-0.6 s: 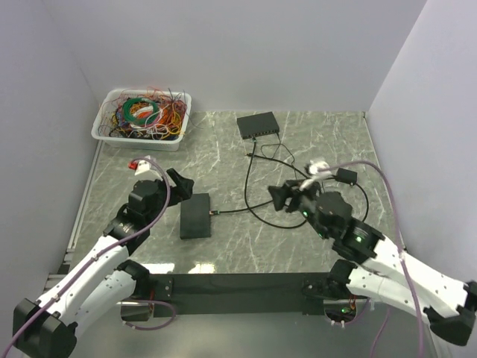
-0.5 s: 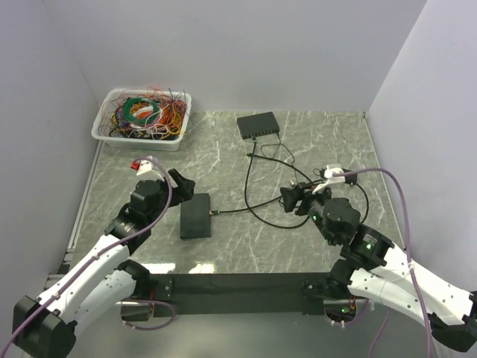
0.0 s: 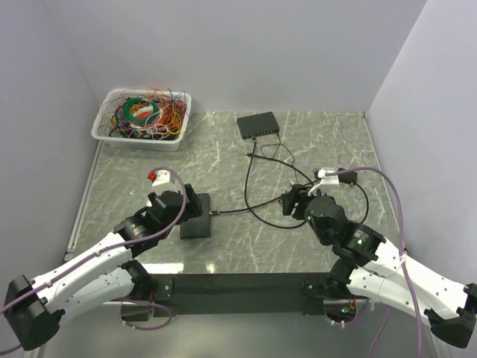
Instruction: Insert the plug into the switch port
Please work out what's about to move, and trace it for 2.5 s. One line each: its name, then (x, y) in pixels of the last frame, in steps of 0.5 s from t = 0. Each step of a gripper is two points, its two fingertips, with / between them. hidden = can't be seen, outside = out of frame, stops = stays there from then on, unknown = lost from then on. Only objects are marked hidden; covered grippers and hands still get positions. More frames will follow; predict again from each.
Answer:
robot's left gripper: (178, 205)/(200, 200) (176, 205)/(198, 199) (179, 204)/(201, 198) (178, 195)/(201, 190) (171, 194)/(195, 187) (168, 193)/(192, 187)
robot's right gripper: (282, 194)/(299, 194) (283, 194)/(300, 194) (275, 177)/(295, 178) (262, 163)/(279, 163) (259, 160)/(276, 160) (259, 161)/(275, 161)

